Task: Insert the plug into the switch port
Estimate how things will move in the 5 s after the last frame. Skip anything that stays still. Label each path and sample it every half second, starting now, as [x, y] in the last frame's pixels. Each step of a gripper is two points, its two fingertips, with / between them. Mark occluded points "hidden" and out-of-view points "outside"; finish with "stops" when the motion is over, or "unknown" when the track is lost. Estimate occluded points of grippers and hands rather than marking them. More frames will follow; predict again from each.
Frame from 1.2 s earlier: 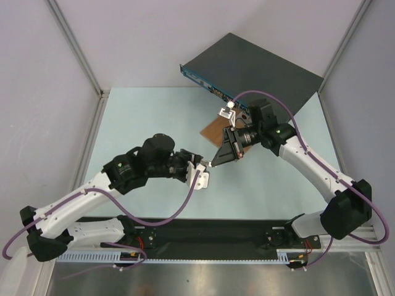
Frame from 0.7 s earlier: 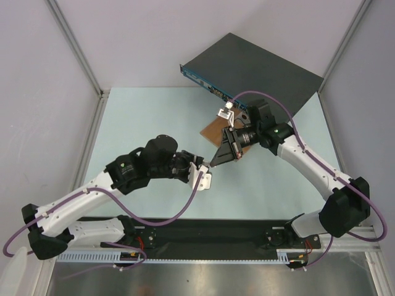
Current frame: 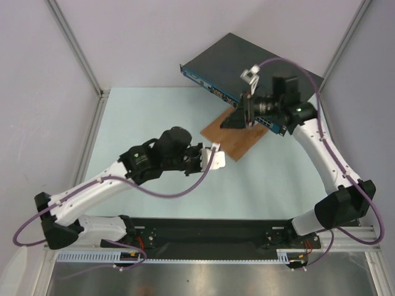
robot's left gripper: [210, 160]/[210, 163] [228, 139]/[231, 140] [241, 132]/[243, 134] [242, 127]/[244, 128] [240, 123]/[242, 124] [240, 121]/[242, 123] [242, 121]/[244, 122] [244, 118]/[246, 120] [243, 114]/[248, 117] [228, 114]/[235, 119] [239, 123]/[239, 123]
robot's right gripper: [220, 126]/[223, 123] [286, 91]/[299, 93] [285, 112]/[291, 124] [284, 112]/[284, 120] stops

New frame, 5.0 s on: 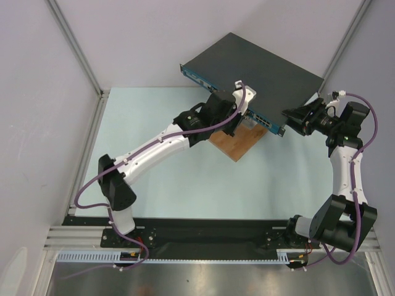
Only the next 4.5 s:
robot's left gripper: [239, 123]/[239, 123] [246, 111]/[246, 111] [246, 111]/[246, 111] [243, 116]/[244, 116] [245, 113]/[245, 114] [246, 113]/[246, 113] [245, 114]/[246, 115] [193, 116]/[207, 125] [152, 122]/[171, 126] [148, 124]/[167, 133]
robot's right gripper: [283, 113]/[284, 120] [283, 113]/[284, 120] [283, 113]/[284, 120] [283, 113]/[284, 120] [283, 113]/[284, 120] [283, 113]/[284, 120] [283, 112]/[284, 120] [289, 108]/[292, 118] [307, 91]/[317, 97] [244, 118]/[259, 105]

